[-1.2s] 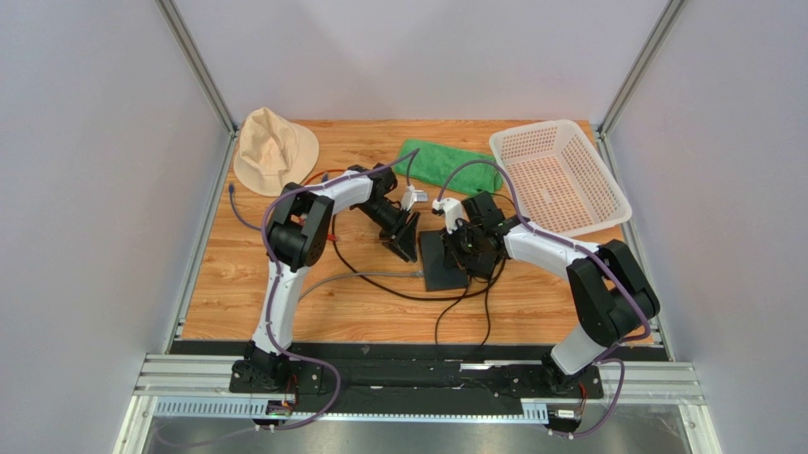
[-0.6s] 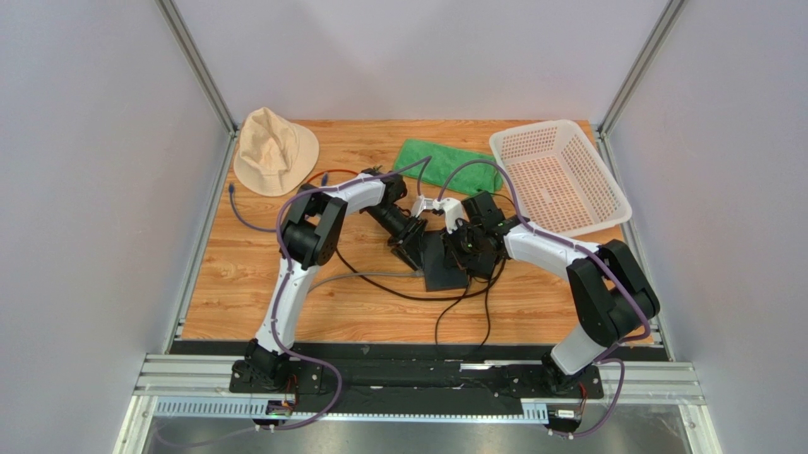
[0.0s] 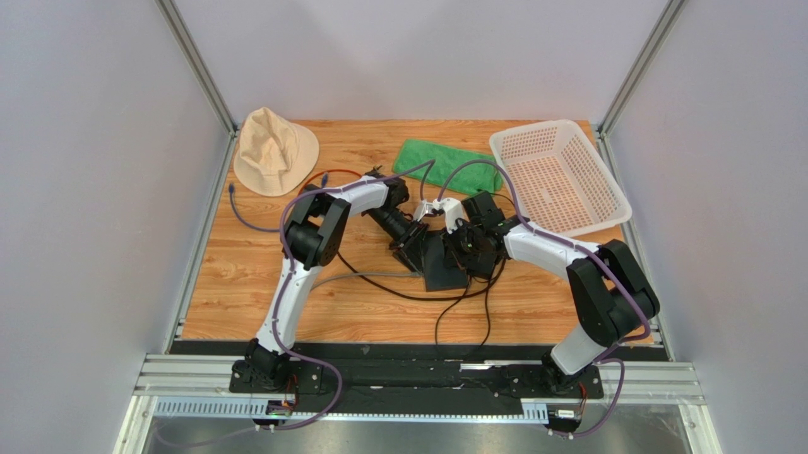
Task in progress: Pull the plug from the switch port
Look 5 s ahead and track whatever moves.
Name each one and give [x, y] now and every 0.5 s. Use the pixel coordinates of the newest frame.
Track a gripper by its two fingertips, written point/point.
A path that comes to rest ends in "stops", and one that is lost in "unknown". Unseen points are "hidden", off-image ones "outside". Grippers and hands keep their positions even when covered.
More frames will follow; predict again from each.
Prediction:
gray ethernet cable: [318, 284] [318, 284] [319, 284] [319, 285] [319, 285] [319, 285] [318, 285] [317, 286] [317, 286] [308, 281] [285, 242]
robot's left gripper: [419, 274]/[424, 273] [420, 274]/[424, 274] [421, 274]/[422, 274] [422, 275]/[422, 275] [422, 275]/[422, 275] [421, 276]/[421, 276] [419, 277]/[419, 277] [416, 278]/[416, 278] [414, 279]/[414, 279] [403, 287]/[403, 287] [381, 215]/[381, 215]

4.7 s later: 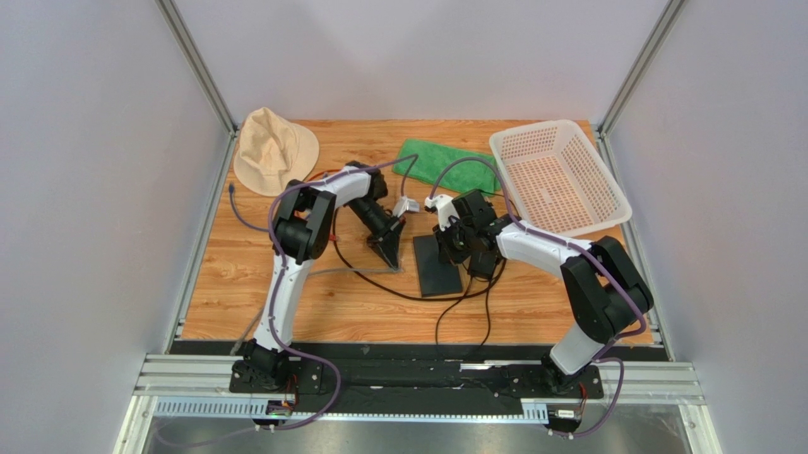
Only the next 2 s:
gray ethernet cable: [303, 279] [268, 206] [269, 158] [295, 191] [303, 217]
robot's left gripper: [396, 267]/[396, 267] [338, 156]/[338, 156] [332, 124]/[332, 124] [368, 157]/[377, 164] [357, 143]/[379, 154]

